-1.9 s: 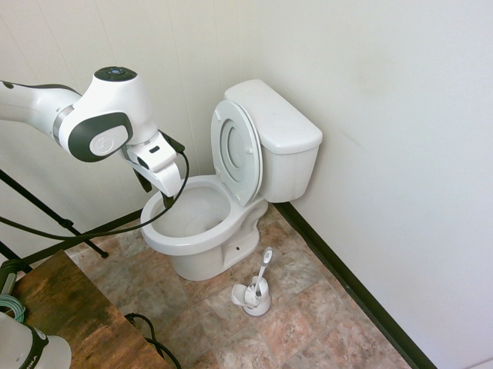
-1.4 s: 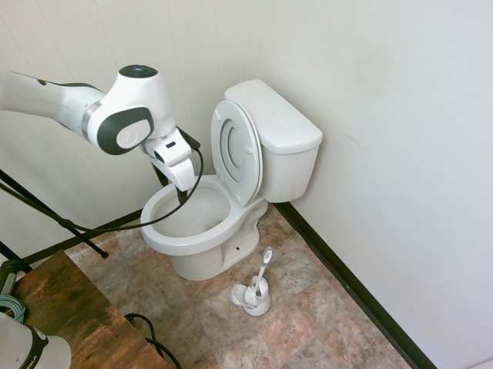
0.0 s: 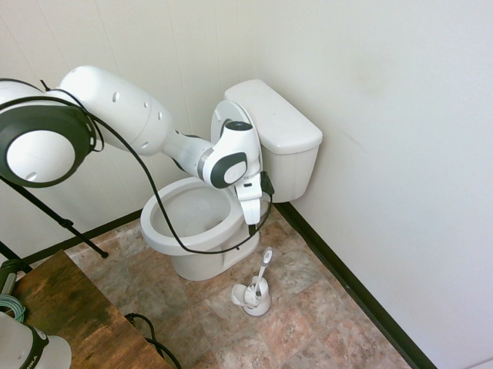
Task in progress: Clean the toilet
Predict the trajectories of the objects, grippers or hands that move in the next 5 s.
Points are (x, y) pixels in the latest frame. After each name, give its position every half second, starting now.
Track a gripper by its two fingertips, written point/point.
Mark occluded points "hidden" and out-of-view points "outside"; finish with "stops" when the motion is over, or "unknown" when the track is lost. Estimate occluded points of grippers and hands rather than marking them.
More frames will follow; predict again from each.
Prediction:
white toilet brush: (258, 279) (258, 279) (258, 279) (258, 279) (258, 279) (259, 279) (258, 279) (257, 278) (252, 276) (246, 269) (235, 249)
robot gripper: (253, 235)/(246, 216) (258, 250)/(257, 231) (264, 258)/(266, 239) (266, 264)/(269, 246) (266, 264)/(270, 248) (266, 262)/(267, 255) (264, 261)/(265, 254) (262, 260)/(262, 253) (256, 255)/(254, 249) (248, 247)/(246, 241) (234, 227)/(232, 222)

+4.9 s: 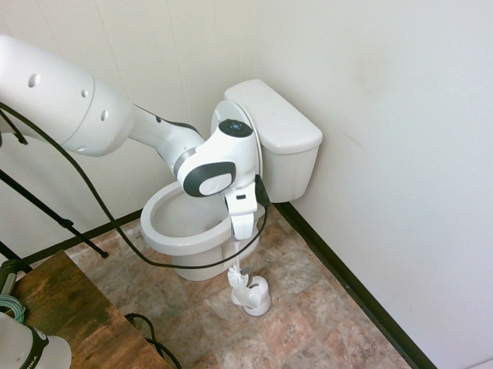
white toilet brush: (237, 256) (231, 230) (214, 199) (194, 183) (192, 190) (196, 191) (201, 193) (193, 200) (182, 210) (189, 212) (209, 208)
robot gripper: (236, 234)/(234, 229) (228, 206)/(226, 201) (208, 174)/(205, 169) (185, 159)/(182, 155) (182, 167)/(180, 163) (186, 167)/(184, 163) (189, 168)/(188, 164) (181, 175)/(179, 171) (168, 184)/(167, 180) (178, 187)/(176, 182) (203, 185)/(201, 180)

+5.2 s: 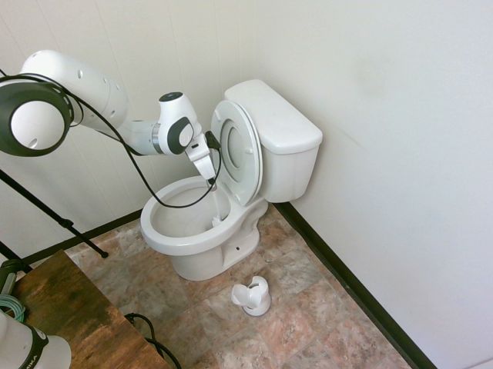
white toilet brush: (216, 207) (215, 199) (204, 195) (195, 192) (199, 184) (209, 182) (235, 207) (244, 232) (242, 248) (240, 261) (243, 270)
robot gripper: (213, 184)/(210, 179) (213, 172)/(210, 169) (198, 165)/(196, 161) (190, 159)/(188, 155) (194, 148)/(191, 144) (203, 144)/(201, 140) (231, 170)/(229, 166) (241, 196)/(239, 191) (240, 217)/(239, 212) (240, 241)/(239, 235) (245, 251)/(244, 244)

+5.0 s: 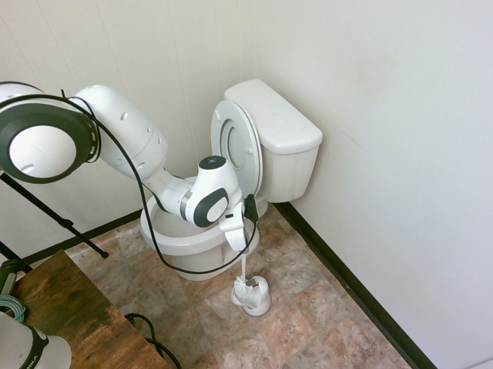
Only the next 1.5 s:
white toilet brush: (243, 270) (248, 274) (251, 278) (253, 279)
robot gripper: (245, 251)/(244, 244) (250, 255)/(249, 249) (254, 259)/(253, 253) (256, 259)/(255, 253)

